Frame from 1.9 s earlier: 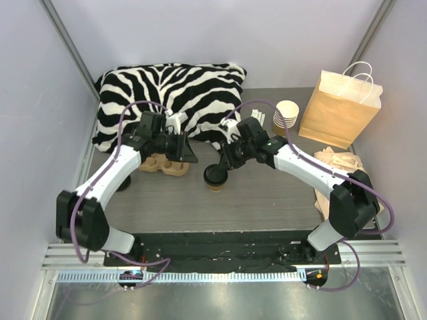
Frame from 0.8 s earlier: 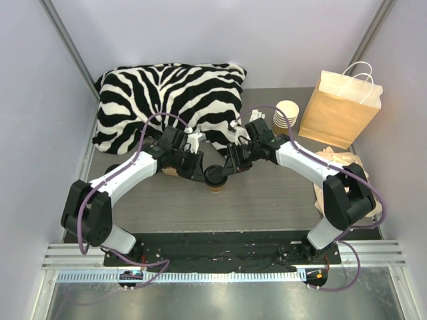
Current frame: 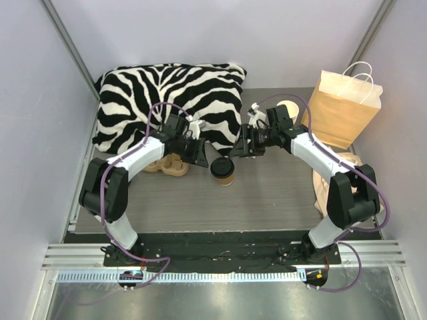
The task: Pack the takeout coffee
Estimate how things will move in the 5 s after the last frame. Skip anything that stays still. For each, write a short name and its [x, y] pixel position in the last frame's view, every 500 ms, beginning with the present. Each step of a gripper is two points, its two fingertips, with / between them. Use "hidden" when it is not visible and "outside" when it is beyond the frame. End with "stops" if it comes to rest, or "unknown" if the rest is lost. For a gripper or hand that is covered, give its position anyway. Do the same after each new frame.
brown coffee cup with black lid: [223, 171] [225, 175] [220, 177] [219, 177] [218, 178] [218, 178] [218, 178] [218, 178] [217, 178] [214, 171] [208, 156]
robot's left gripper: [203, 164]/[208, 165] [199, 164]/[204, 165] [198, 168]/[204, 169] [198, 168]/[204, 169] [204, 166]/[209, 168] [208, 165]/[213, 168] [208, 173]/[213, 175] [198, 163]/[212, 169] [178, 152]/[193, 153] [165, 148]/[180, 146] [157, 150]/[172, 147]
robot's right gripper: [230, 155]/[240, 156] [229, 164]/[238, 167] [224, 174]/[233, 178] [226, 182]/[235, 184] [228, 164]/[232, 164] [226, 164]/[230, 163] [225, 173]/[229, 173] [219, 168]/[232, 166] [222, 189]/[235, 181] [214, 186]/[229, 179] [204, 167]/[219, 162]

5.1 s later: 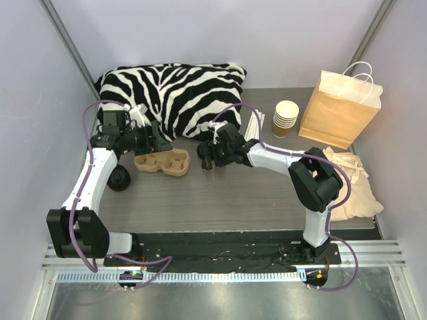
robot's left gripper: [156, 150]/[171, 147] [149, 155]/[164, 158] [165, 160]/[167, 171] [177, 167]/[176, 174] [176, 170]/[175, 173] [175, 168]/[175, 171] [174, 163]/[173, 164] [174, 161]/[174, 162] [174, 156]/[175, 167] [124, 136]/[145, 138] [114, 155]/[133, 143]
robot's right gripper: [203, 167]/[218, 162] [201, 165]/[216, 160] [215, 157]/[228, 153] [223, 159]/[236, 155] [224, 158]/[238, 155] [224, 158]/[237, 155] [224, 159]/[237, 155] [224, 159]/[237, 155] [224, 159]/[237, 156] [229, 157]/[243, 154] [275, 97]/[296, 92]

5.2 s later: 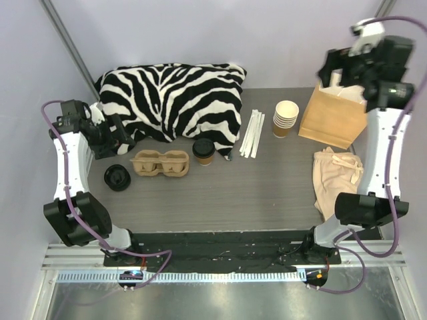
brown paper bag with white handles: [340, 109] [340, 109] [340, 109] [348, 103] [349, 104] [312, 141] [283, 167] [281, 166] [278, 166] stops
robot's left gripper: [116, 153]/[135, 142] [119, 149]/[138, 139] [122, 147]/[140, 138] [122, 145]/[140, 137] [122, 141]/[140, 134] [123, 142]/[141, 136] [124, 144]/[141, 137] [124, 146]/[142, 138] [124, 146]/[142, 139] stops
robot's right gripper: [317, 74]/[344, 68] [328, 95]/[352, 80] [317, 108]/[331, 92] [328, 104]/[328, 104] [329, 86]/[329, 85] [295, 152]/[295, 152] [281, 185]/[281, 185] [285, 198]/[273, 173] [271, 169]/[275, 136] [302, 90]/[325, 89] [300, 134]/[318, 136]

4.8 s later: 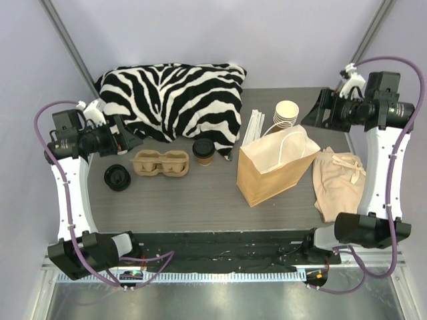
brown paper bag with white handles: [276, 165] [276, 165] [276, 165] [277, 164] [275, 163] [271, 163] [268, 166] [267, 166] stops
brown pulp cup carrier: [160, 162] [160, 162] [160, 162] [160, 162] [160, 162] [160, 162] [160, 162] [160, 162] [160, 162] [158, 161] [154, 155]
robot's left gripper: [123, 147]/[142, 141] [123, 152]/[142, 145] [125, 158]/[143, 148] [121, 163]/[140, 155] [119, 171]/[140, 165] [120, 171]/[139, 164] [120, 156]/[135, 145] [128, 161]/[139, 153] [138, 161]/[138, 161] [135, 150]/[135, 150] [132, 145]/[133, 145]
robot's right gripper: [303, 122]/[321, 125] [300, 136]/[316, 138] [300, 145]/[316, 147] [298, 143]/[309, 142] [308, 128]/[308, 128] [286, 131]/[286, 130] [282, 132]/[282, 132] stops

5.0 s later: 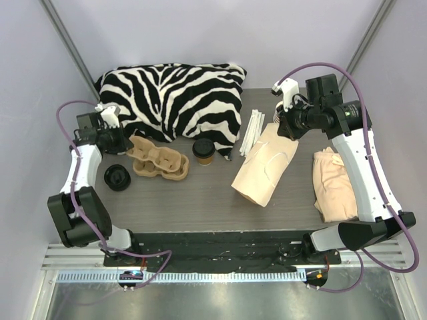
brown paper bag with white handles: [265, 165] [265, 165] [265, 165] [265, 165] [265, 165] [265, 166] [267, 171] [266, 174] [263, 175] [261, 172] [260, 170]
brown pulp cup carrier: [154, 155] [153, 155] [152, 156] [150, 157] [150, 157] [147, 142] [163, 125] [203, 115] [242, 111] [269, 119] [279, 120]
robot's left gripper: [132, 145]/[133, 145] [128, 146]/[133, 147] [120, 146]/[135, 147] [121, 153]/[133, 153] [125, 156]/[134, 155] [128, 150]/[128, 150] [137, 111]/[137, 111] [155, 81]/[155, 81] [213, 78]/[214, 78] [248, 92]/[248, 93] [255, 93]/[256, 93]
robot's right gripper: [279, 132]/[280, 132] [279, 133]/[279, 132] [279, 133]/[279, 132] [279, 133]/[279, 133] [279, 133]/[279, 133] [278, 133]/[278, 133] [277, 136]/[277, 136] [274, 138]/[274, 138] [273, 138]/[273, 138] [275, 136]/[275, 136] [277, 136]/[277, 136]

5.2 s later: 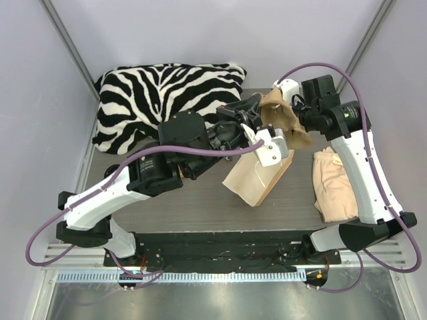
brown paper bag with white handles: [260, 169] [261, 171] [259, 168] [257, 168] [258, 176] [251, 186] [246, 189] [249, 190] stops
brown pulp cup carrier: [284, 120] [278, 128] [253, 130] [256, 148] [262, 161] [254, 172] [248, 183] [253, 187] [258, 187] [257, 188] [257, 192]
robot's left gripper: [262, 98]/[262, 99] [252, 107]/[252, 108] [231, 113]/[232, 113] [244, 131]/[244, 131] [253, 146]/[253, 146] [247, 152]/[247, 152] [243, 168]/[243, 168] [245, 169]/[245, 170] [250, 169]/[250, 170] [252, 171]/[252, 171] [254, 168]/[254, 169]
robot's right gripper: [278, 135]/[279, 135] [281, 135]/[281, 135] [279, 137]/[279, 137] [275, 137]/[276, 137] [269, 141]/[270, 141] [260, 150]/[260, 150] [254, 156]/[254, 155] [255, 163]/[255, 162] [252, 162]/[252, 161] stops

